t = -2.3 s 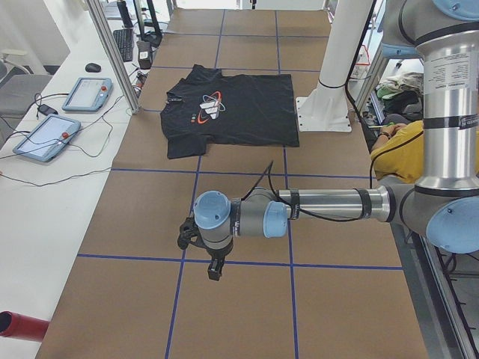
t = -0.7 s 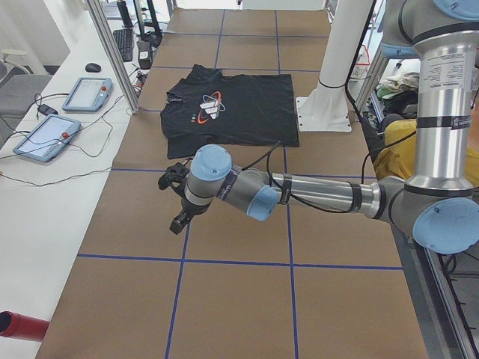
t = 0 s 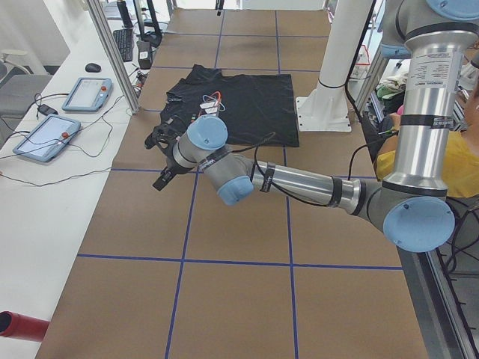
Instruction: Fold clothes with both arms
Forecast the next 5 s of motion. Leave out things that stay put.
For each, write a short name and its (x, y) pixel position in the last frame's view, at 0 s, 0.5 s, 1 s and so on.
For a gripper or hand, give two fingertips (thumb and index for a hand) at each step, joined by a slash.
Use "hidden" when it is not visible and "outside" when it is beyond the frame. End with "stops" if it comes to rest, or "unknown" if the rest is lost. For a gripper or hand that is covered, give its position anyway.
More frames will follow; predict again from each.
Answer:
pink plush toy: (408, 112) (406, 101) (404, 93) hidden hidden hidden hidden (451, 104) (448, 109) hidden hidden
hand on the left: (399, 118)/(394, 113) (399, 110)/(394, 103) (399, 105)/(394, 97) outside outside outside outside outside outside outside outside
robot's right gripper: (218, 17)/(216, 12) (197, 39)/(197, 34) (187, 62)/(188, 57) (188, 66)/(189, 61) (191, 67)/(193, 62) (195, 68)/(196, 64) (195, 68)/(195, 66) (195, 64)/(195, 64) (196, 58)/(196, 58) (194, 74)/(194, 74) (190, 88)/(190, 87)

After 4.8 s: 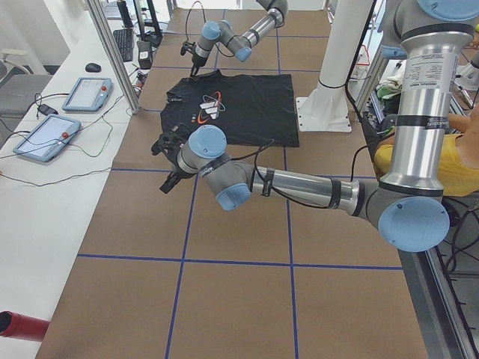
pink plush toy: hidden hidden hidden (424, 105) (413, 104) (414, 103) (415, 103) (415, 103) (410, 105) (405, 107) (405, 106)
hand on the left: outside outside outside (414, 115)/(411, 104) (406, 119)/(401, 113) (407, 115)/(402, 107) (408, 110)/(404, 101) (408, 108)/(404, 96) (403, 111)/(398, 101) (399, 115)/(392, 105) (398, 117)/(390, 108)
hand on the right: outside outside (441, 107)/(441, 97) (432, 103)/(431, 91) (420, 102)/(423, 91) (420, 105)/(422, 95) (419, 108)/(421, 99) (419, 110)/(420, 101) (416, 108)/(417, 99) (414, 106)/(414, 96) (414, 103)/(415, 93)
robot's left gripper: (165, 187)/(182, 168) (165, 186)/(182, 167) (154, 173)/(172, 156) (141, 148)/(156, 131) (142, 147)/(154, 133) (152, 150)/(159, 136) (163, 156)/(167, 143) (167, 160)/(170, 150) (170, 157)/(171, 153) (170, 153)/(170, 152) (170, 142)/(170, 141)
robot's right gripper: (190, 84)/(190, 84) (191, 91)/(191, 89) (183, 86)/(187, 77) (186, 64)/(188, 54) (203, 40)/(202, 32) (216, 23)/(213, 15) (221, 21)/(218, 14) stops

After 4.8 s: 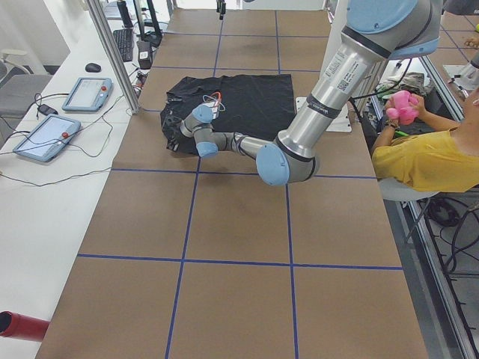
pink plush toy: (403, 108) (408, 104) (412, 103) (416, 101) (414, 105) (409, 111) (404, 117) (402, 111) (402, 110) (404, 111) (406, 112)
hand on the left: (396, 117)/(388, 107) (401, 116)/(393, 109) (403, 111)/(397, 102) (404, 106)/(400, 95) (403, 112)/(399, 101) (400, 121)/(395, 112) (397, 131)/(392, 123) (390, 119)/(385, 107) (389, 114)/(385, 101) (393, 115)/(388, 102) (396, 116)/(392, 103)
hand on the right: (412, 105)/(412, 94) (416, 101)/(418, 91) (422, 100)/(424, 89) (428, 99)/(429, 87) (425, 102)/(426, 91) (420, 106)/(420, 96) (414, 111)/(414, 102) (409, 110)/(409, 98) (408, 111)/(409, 98) (410, 114)/(412, 100) (412, 116)/(415, 102)
robot's left gripper: (170, 147)/(170, 146) (172, 134)/(172, 134) (177, 124)/(177, 124) (187, 113)/(187, 113) (194, 109)/(194, 108) (193, 109)/(192, 109) (193, 108)/(194, 97) (209, 111)/(213, 96) (225, 115)/(229, 98) (254, 128)/(255, 111) (281, 140)/(281, 124)
robot's right gripper: (221, 21)/(218, 14) (221, 21)/(218, 14) (221, 21)/(218, 14) (221, 21)/(218, 14) (221, 21)/(218, 14) (221, 21)/(218, 14) (220, 20)/(218, 14) (223, 25)/(223, 19) (240, 39)/(241, 32) (261, 54)/(262, 47) (278, 64)/(278, 57)

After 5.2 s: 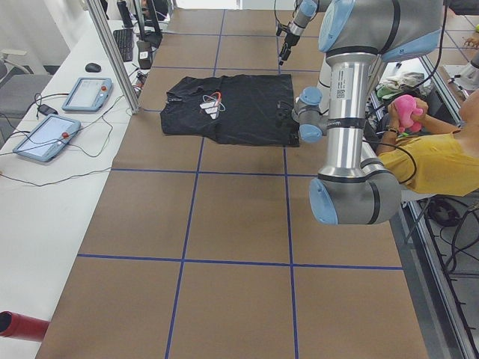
pink plush toy: (407, 113) (407, 111) (407, 109) (407, 106) (407, 100) stops
hand on the left: (397, 116)/(393, 103) (397, 115)/(391, 102) (396, 113)/(389, 102) (397, 111)/(388, 100) (403, 107)/(390, 96) (404, 107)/(391, 96) (403, 109)/(391, 97) (403, 111)/(391, 98) (403, 110)/(395, 98) (404, 110)/(400, 97) (404, 110)/(401, 97)
hand on the right: (412, 117)/(416, 102) (415, 112)/(419, 99) (417, 108)/(421, 95) (420, 104)/(423, 93) (423, 102)/(426, 93) (421, 103)/(425, 92) (417, 105)/(424, 91) (414, 107)/(422, 91) (414, 109)/(419, 91) stops
robot's left gripper: (289, 144)/(288, 128) (300, 148)/(298, 134) (300, 147)/(299, 138) (299, 146)/(299, 140) (298, 147)/(297, 140) stops
robot's right gripper: (280, 65)/(280, 58) (281, 65)/(281, 57) (281, 65)/(281, 57) (281, 65)/(281, 57) (282, 65)/(282, 57) (282, 65)/(282, 57) (282, 65)/(282, 57) (283, 67)/(283, 59) (287, 70)/(288, 63) (289, 74)/(290, 68) (289, 75)/(289, 69)

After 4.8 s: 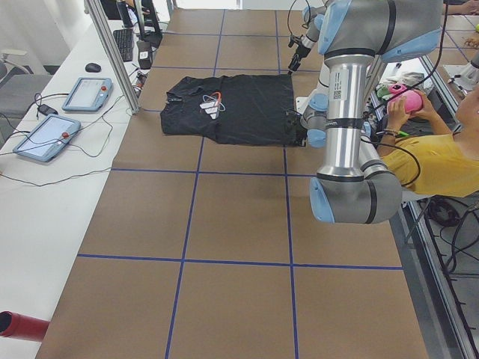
black printed T-shirt: (231, 108) (231, 108) (231, 108) (231, 108) (231, 108) (233, 107) (235, 106) (237, 104) (252, 103) (256, 104) (249, 105)
pink plush toy: (405, 100) (407, 102) (409, 103) (408, 104) (405, 104) (408, 105) (416, 106) (423, 107) (422, 100) (419, 97) (415, 99)
hand on the left: (404, 109)/(402, 97) (403, 110)/(399, 98) (401, 112)/(396, 98) (399, 111)/(393, 98) (396, 109)/(390, 98) (399, 109)/(395, 98) (406, 110)/(404, 100) (413, 111)/(413, 102) (413, 111)/(410, 99) (411, 112)/(405, 98) (406, 114)/(398, 101)
hand on the right: (413, 113)/(415, 92) (415, 112)/(417, 95) (417, 112)/(420, 98) (418, 111)/(421, 99) (418, 110)/(421, 98) (419, 113)/(423, 101) (421, 117)/(428, 106) (423, 121)/(432, 112) (426, 117)/(437, 103) (426, 114)/(437, 98) (426, 112)/(433, 98)
robot's left gripper: (296, 144)/(296, 144) (295, 143)/(295, 143) (295, 143)/(295, 143) (294, 143)/(294, 143) (294, 143)/(294, 143) (294, 143)/(294, 143) (293, 135)/(293, 135) (301, 117)/(301, 117) (323, 109)/(323, 109) (319, 108)/(319, 108) (276, 111)/(276, 111)
robot's right gripper: (289, 75)/(289, 69) (289, 76)/(289, 70) (290, 77)/(289, 72) (291, 79)/(291, 75) (289, 78)/(289, 75) (288, 76)/(288, 76) (288, 73)/(288, 73) (296, 63)/(296, 63) (315, 55)/(315, 55) (310, 52)/(310, 52) (287, 47)/(287, 47)

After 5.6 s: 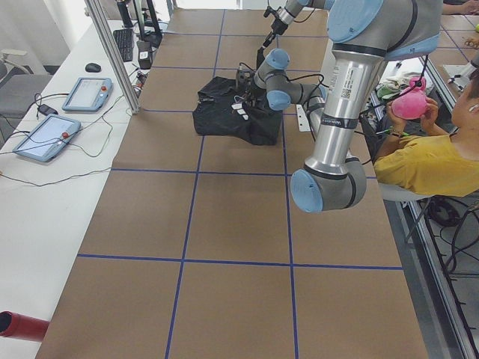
black printed T-shirt: (241, 106) (237, 105) (232, 105) (228, 104) (226, 105) (224, 107) stops
hand on the right: (426, 110)/(427, 98) (427, 110)/(427, 99) (427, 110)/(427, 100) (428, 110)/(427, 101) (426, 110)/(424, 102) (423, 111)/(422, 102) (423, 110)/(422, 102) (424, 109)/(423, 102) (425, 109)/(425, 102) (419, 114)/(420, 100) (414, 118)/(416, 99)
robot's left gripper: (245, 103)/(245, 103) (230, 101)/(230, 101) (212, 104)/(212, 104) (198, 109)/(198, 109) (189, 118)/(189, 118) (185, 133)/(185, 133) (184, 138)/(184, 138) (183, 131)/(185, 128) (192, 129)/(200, 117) (206, 135)/(212, 120) (232, 146)/(238, 131)
robot's right gripper: (260, 52)/(260, 52) (242, 53)/(243, 52) (223, 54)/(223, 54) (205, 55)/(205, 55) (198, 59)/(198, 59) (199, 64)/(199, 64) (201, 67)/(201, 67) (200, 68)/(201, 65) (202, 64)/(204, 55) (205, 61)/(207, 51) (205, 60)/(207, 51)

